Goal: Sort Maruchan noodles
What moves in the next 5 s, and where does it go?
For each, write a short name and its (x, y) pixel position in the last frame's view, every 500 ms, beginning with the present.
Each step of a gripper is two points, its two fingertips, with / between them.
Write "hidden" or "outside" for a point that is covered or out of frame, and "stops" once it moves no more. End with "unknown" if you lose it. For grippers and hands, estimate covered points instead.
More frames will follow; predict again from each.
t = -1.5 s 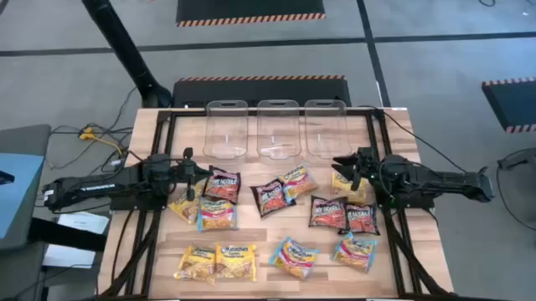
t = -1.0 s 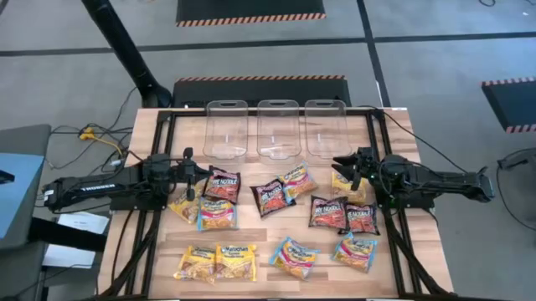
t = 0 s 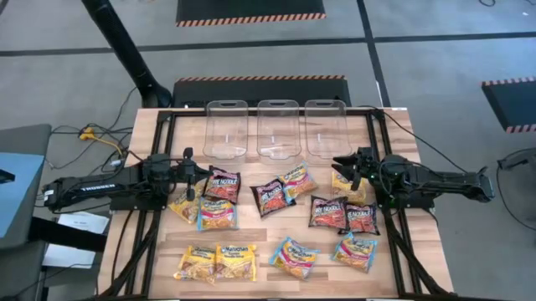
robot's right gripper: (331, 165)/(333, 159) (331, 165)/(333, 159) (331, 165)/(333, 159) (331, 165)/(333, 159) (331, 165)/(333, 158) (341, 154)/(342, 146) (353, 143)/(355, 132) (349, 144)/(353, 133) (335, 173)/(337, 163) (329, 203)/(332, 193) (328, 218)/(331, 207)

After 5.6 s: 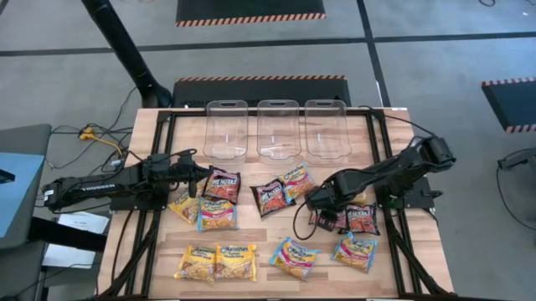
black and red noodle packet: (328, 212) (328, 212) (328, 213) (325, 215) hidden hidden hidden hidden hidden hidden (323, 118)
robot's right gripper: (327, 219)/(332, 208) (327, 218)/(331, 212) (327, 217)/(327, 216) (324, 217)/(324, 217) (325, 207)/(325, 207) (325, 169)/(325, 169) (328, 122)/(328, 122) (332, 95)/(332, 94) (331, 104)/(331, 104) (326, 113)/(326, 112) (328, 113)/(328, 113)

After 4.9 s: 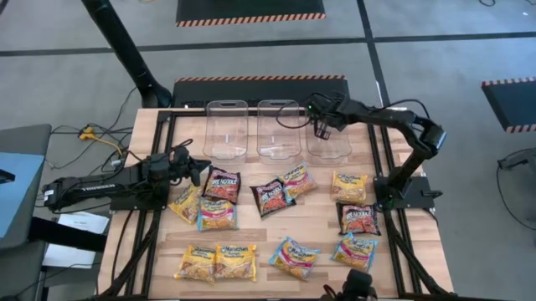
robot's left gripper: (212, 162)/(212, 162) (212, 162)/(212, 162) (212, 162)/(212, 162) (212, 162)/(212, 162) (212, 160)/(212, 161) (211, 152)/(213, 155) (205, 150)/(206, 154) (201, 163)/(201, 168) (204, 187)/(204, 192) (211, 198)/(211, 205) (217, 203)/(217, 210)
robot's right gripper: (328, 112)/(328, 112) (327, 115)/(328, 114) (327, 117)/(329, 113) (324, 111)/(326, 106) (319, 105)/(323, 100) (307, 112)/(310, 107) (293, 133)/(296, 127) (290, 156)/(293, 150) (290, 170)/(293, 164) stops

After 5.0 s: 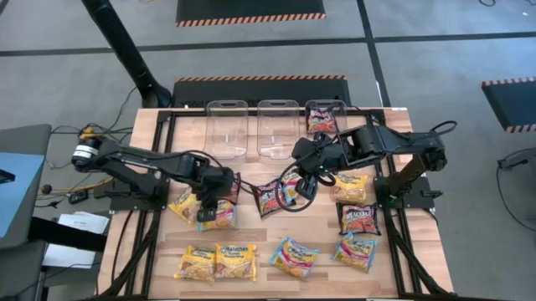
blue and yellow noodle packet: (218, 214) (217, 215) (216, 216) (217, 215) (216, 216) (221, 207) (225, 178) (228, 143) (229, 113) stops
robot's left gripper: (217, 203)/(217, 210) (216, 207)/(217, 214) (217, 208)/(218, 215) (216, 215)/(216, 216) (216, 218)/(216, 218) (219, 208)/(219, 208) (221, 180)/(221, 180) (225, 144)/(225, 144) (223, 113)/(223, 113) (226, 107)/(226, 107) (229, 111)/(229, 111)
robot's right gripper: (294, 172)/(297, 165) (294, 172)/(297, 165) (294, 172)/(297, 166) (295, 172)/(297, 166) (295, 169)/(297, 165) (294, 167)/(296, 163) (294, 159)/(296, 155) (296, 135)/(299, 132) (303, 113)/(306, 110) (308, 98)/(311, 95) (313, 89)/(316, 86)

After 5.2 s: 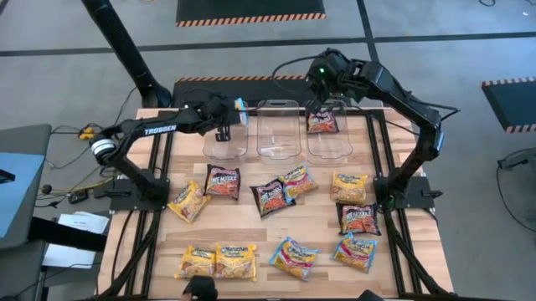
robot's left gripper: (229, 114)/(229, 114) (228, 111)/(228, 111) (226, 111)/(226, 111) (226, 115)/(226, 115) (225, 114)/(226, 118) (223, 110)/(225, 115) (231, 112)/(233, 116) (224, 129)/(226, 134) (219, 150)/(220, 155) (214, 168)/(214, 174) (220, 182)/(219, 188)
robot's right gripper: (314, 88)/(317, 85) (314, 88)/(317, 84) (314, 88)/(317, 84) (314, 88)/(317, 84) (314, 88)/(317, 84) (311, 92)/(314, 88) (313, 114)/(317, 106) (312, 146)/(318, 136) (308, 180)/(314, 169) (278, 208)/(280, 195) (253, 226)/(253, 212)

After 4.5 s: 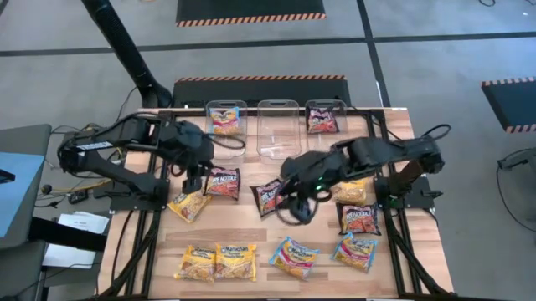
yellow Maruchan noodle packet: (235, 262) (235, 262) (235, 262) (235, 262) (235, 262) (235, 262) (235, 262) (235, 262) (231, 263) (240, 250) (254, 214)
robot's left gripper: (214, 168)/(214, 174) (220, 182)/(219, 188) (222, 176)/(223, 182) (220, 173)/(222, 179) (218, 173)/(220, 179) stops
robot's right gripper: (278, 208)/(280, 195) (253, 226)/(253, 212) (251, 234)/(248, 219) (244, 242)/(241, 229) (246, 250)/(244, 237) (237, 253)/(236, 240) (238, 258)/(237, 245) (241, 261)/(240, 249) (242, 255)/(242, 255) (246, 243)/(246, 243) (261, 211)/(261, 211)

